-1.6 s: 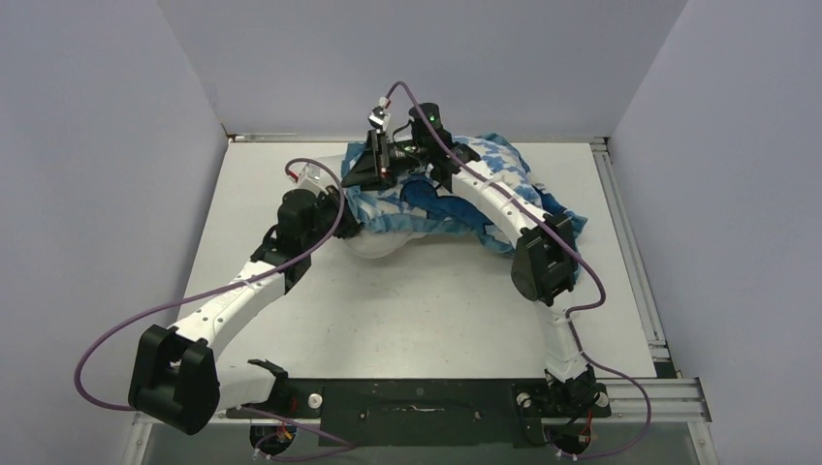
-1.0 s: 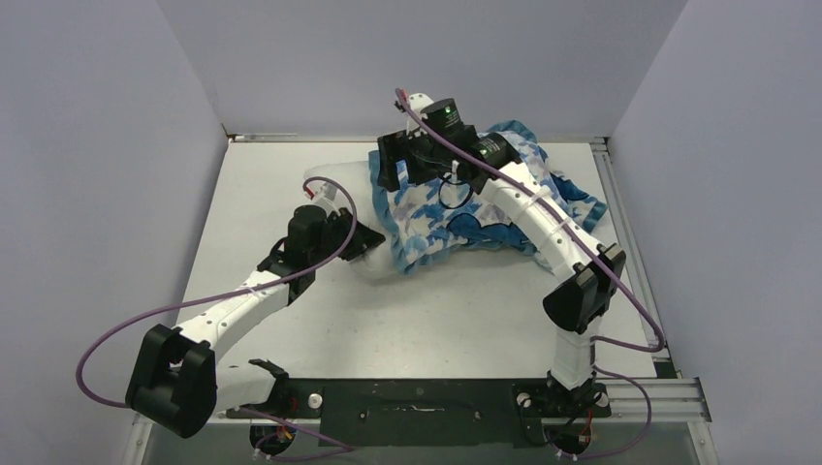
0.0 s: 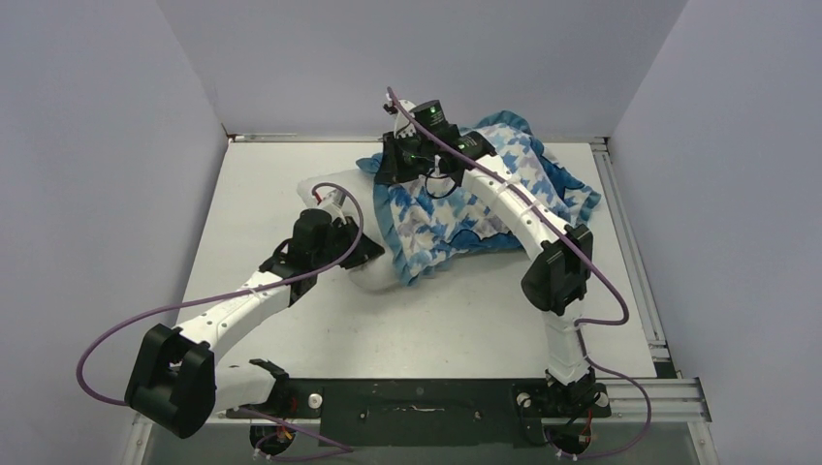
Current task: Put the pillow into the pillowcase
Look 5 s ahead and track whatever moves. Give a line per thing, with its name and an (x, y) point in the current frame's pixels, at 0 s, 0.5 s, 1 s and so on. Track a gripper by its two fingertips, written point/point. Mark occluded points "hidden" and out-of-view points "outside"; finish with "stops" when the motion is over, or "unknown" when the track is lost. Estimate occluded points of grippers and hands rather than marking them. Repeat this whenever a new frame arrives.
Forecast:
white pillow: (430, 207) (422, 197) (413, 186) (405, 176) (394, 180) (385, 186) (384, 196) (383, 206) (404, 210) (427, 213) (447, 216)
blue and white patterned pillowcase: (478, 198) (460, 181) (443, 164) (426, 148) (417, 139) (412, 140) (413, 153) (415, 166) (391, 177) (365, 187) (344, 197)
robot's left gripper: (381, 250)/(383, 249) (387, 236)/(389, 235) (390, 218)/(392, 217) (392, 203)/(394, 202) (380, 212)/(398, 199) (292, 203)/(327, 185) (328, 225)/(358, 208) (295, 226)/(325, 208) (379, 240)/(406, 226) (442, 257)/(468, 249) (354, 250)/(378, 247)
robot's right gripper: (374, 181)/(377, 181) (345, 198)/(356, 197) (460, 161)/(488, 173) (414, 210)/(430, 235) (422, 190)/(422, 192) (441, 146)/(442, 148) (441, 173)/(464, 190) (408, 205)/(427, 225) (438, 173)/(440, 176) (404, 130)/(405, 131) (365, 215)/(386, 212)

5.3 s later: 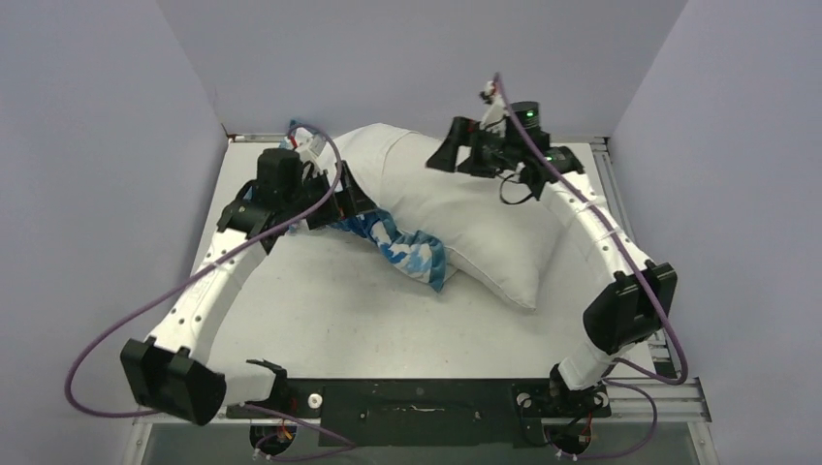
white pillow: (447, 216) (445, 220) (440, 225) (438, 224) (427, 225) (426, 225) (426, 225) (426, 225) (427, 225) (430, 230) (419, 233)
blue and white patterned pillowcase: (351, 202) (351, 205) (337, 203) (334, 202) (321, 203) (321, 203) (321, 203) (319, 202) (321, 204) (330, 216) (330, 231)
robot's left gripper: (344, 215)/(375, 205) (361, 142)/(395, 138) (374, 157)/(388, 156) (374, 153)/(377, 153) (431, 186)/(433, 186) (342, 128)/(377, 130) (340, 145)/(362, 150) (330, 147)/(351, 150) (383, 149)/(385, 149) (409, 171)/(411, 171) (414, 178)/(415, 178)
robot's right gripper: (426, 165)/(455, 170) (463, 190)/(496, 197) (444, 214)/(471, 215) (441, 213)/(466, 213) (427, 210)/(444, 212) (425, 211)/(446, 213) (425, 212)/(447, 213) (425, 211)/(448, 212) (429, 211)/(451, 213) (430, 213)/(454, 217) (419, 216)/(427, 217)

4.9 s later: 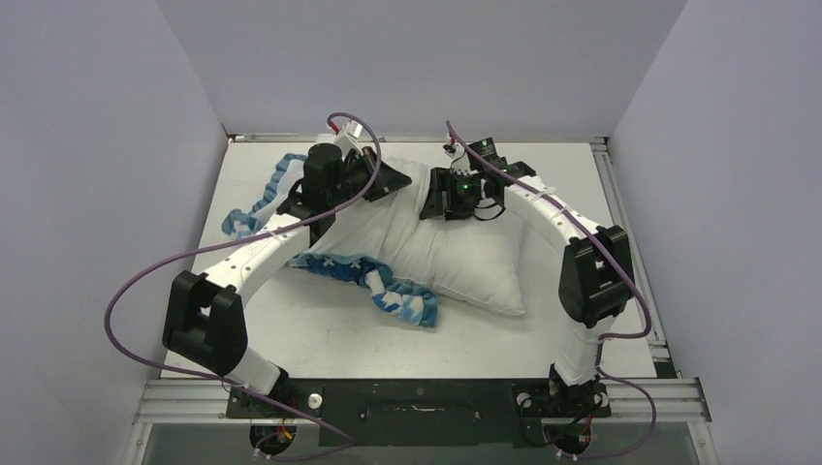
white pillow: (428, 238) (395, 219) (426, 228) (429, 226) (430, 231) (435, 237) (437, 240) (434, 237) (432, 231) (428, 227) (420, 231)
blue and white patterned pillowcase: (333, 238) (322, 213) (341, 241) (342, 239) (345, 234) (382, 194) (398, 176) (395, 174) (381, 174) (356, 180) (351, 185)
robot's left gripper: (411, 180)/(413, 179) (428, 168)/(429, 167) (397, 191)/(398, 189) (383, 186)/(385, 185) (399, 176)/(401, 175) (434, 175)/(450, 173) (330, 183)/(361, 168) (365, 215)/(367, 213) (392, 212)/(393, 211) (373, 249)/(390, 246) (339, 217)/(358, 198)
robot's right gripper: (421, 218)/(438, 218) (403, 190)/(405, 191) (415, 189)/(430, 191) (431, 190)/(466, 186) (443, 212)/(470, 215) (430, 226)/(457, 239) (418, 203)/(451, 198) (404, 218)/(420, 211) (410, 200)/(413, 200) (390, 190)/(416, 191) (460, 180)/(493, 188)

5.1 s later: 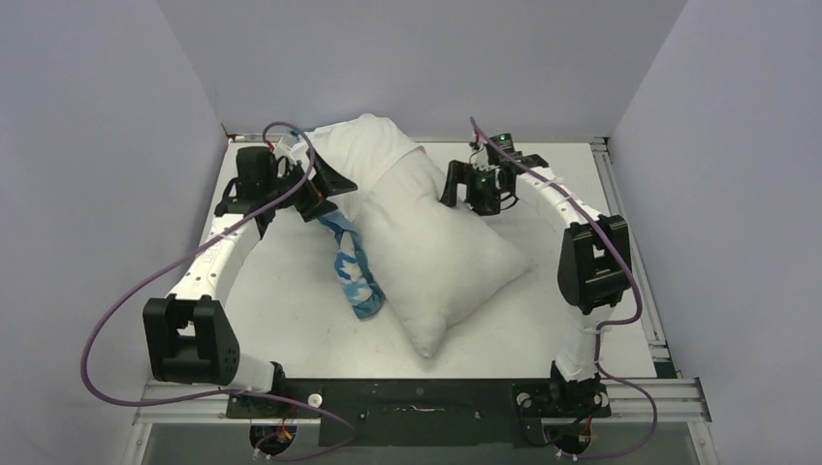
white pillow: (419, 235) (385, 252) (351, 268) (335, 275) (340, 275) (361, 239) (365, 237) (365, 241) (365, 239) stops
blue and white patterned pillowcase: (355, 186) (334, 197) (313, 208) (304, 217) (323, 225) (409, 219) (437, 216) (438, 216) (439, 212) (440, 207) (436, 197)
robot's left gripper: (337, 205)/(356, 185) (350, 206)/(388, 198) (355, 241)/(371, 243) (336, 236)/(339, 235) (337, 233)/(340, 233) (365, 200)/(368, 200) (385, 209)/(388, 208) (392, 211)/(395, 211) (392, 205)/(395, 204) (391, 203)/(394, 202) (385, 196)/(388, 195)
robot's right gripper: (438, 209)/(468, 216) (406, 234)/(431, 237) (420, 230)/(445, 240) (370, 233)/(392, 240) (387, 244)/(389, 244) (417, 271)/(418, 270) (440, 239)/(472, 233) (431, 216)/(433, 215) (408, 216)/(416, 212) (446, 231)/(483, 220) (447, 198)/(450, 197)

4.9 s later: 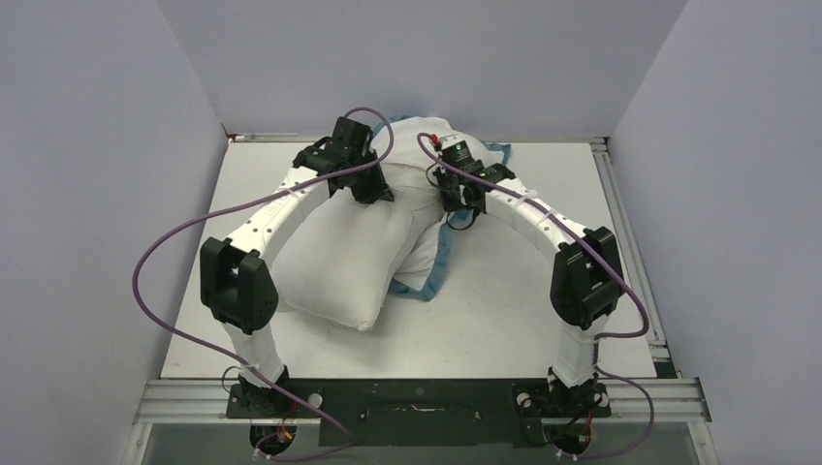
white pillow: (365, 235) (349, 227) (362, 244) (372, 257) (372, 257) (372, 257) (368, 255) (366, 243) (366, 228) (368, 223) (368, 217)
blue and white patterned pillowcase: (438, 198) (421, 190) (421, 194) (420, 198) (420, 198) (420, 198) (419, 198) (424, 194) (426, 187) (424, 184) (435, 202)
robot's left gripper: (389, 199)/(391, 198) (368, 185)/(370, 184) (352, 190)/(376, 179) (331, 224)/(365, 216) (368, 259)/(397, 256) (382, 259)/(388, 258) (373, 252)/(377, 250) (365, 240)/(369, 238) (354, 213)/(357, 211) (354, 213)/(358, 211) (355, 207)/(357, 205)
robot's right gripper: (449, 204)/(452, 203) (410, 182)/(412, 181) (380, 206)/(382, 205) (405, 205)/(437, 191) (459, 210)/(498, 200) (460, 211)/(466, 209) (418, 209)/(420, 208) (383, 215)/(385, 214) (386, 250)/(394, 247) (431, 229)/(466, 223) (424, 218)/(426, 218)

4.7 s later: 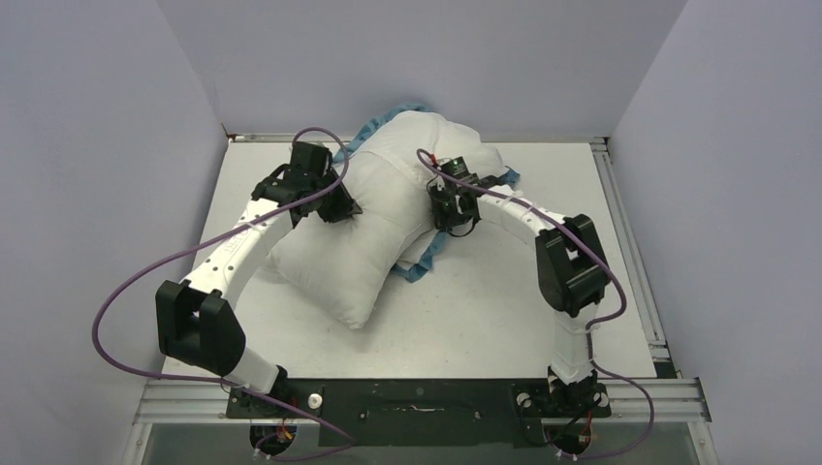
white pillow: (369, 222) (367, 213) (367, 209) (382, 190) (389, 181) (396, 185) (401, 192) (405, 199) stops
blue and white patterned pillowcase: (425, 184) (444, 218) (462, 238) (476, 204) (477, 198) (479, 195) stops
robot's left gripper: (356, 211)/(359, 209) (348, 198)/(351, 196) (339, 186)/(362, 173) (310, 231)/(336, 211) (395, 196)/(397, 195) (382, 218)/(384, 217) (380, 241)/(382, 240) (380, 246)/(383, 245) (381, 250)/(383, 249) (381, 248)/(383, 247) (385, 241)/(387, 240)
robot's right gripper: (439, 226)/(444, 224) (387, 214)/(388, 213) (381, 231)/(382, 231) (408, 214)/(410, 214) (388, 189)/(389, 188) (403, 208)/(424, 203) (450, 176)/(493, 165) (447, 174)/(484, 164) (494, 164)/(496, 163) (474, 155)/(476, 155) (422, 172)/(424, 172)

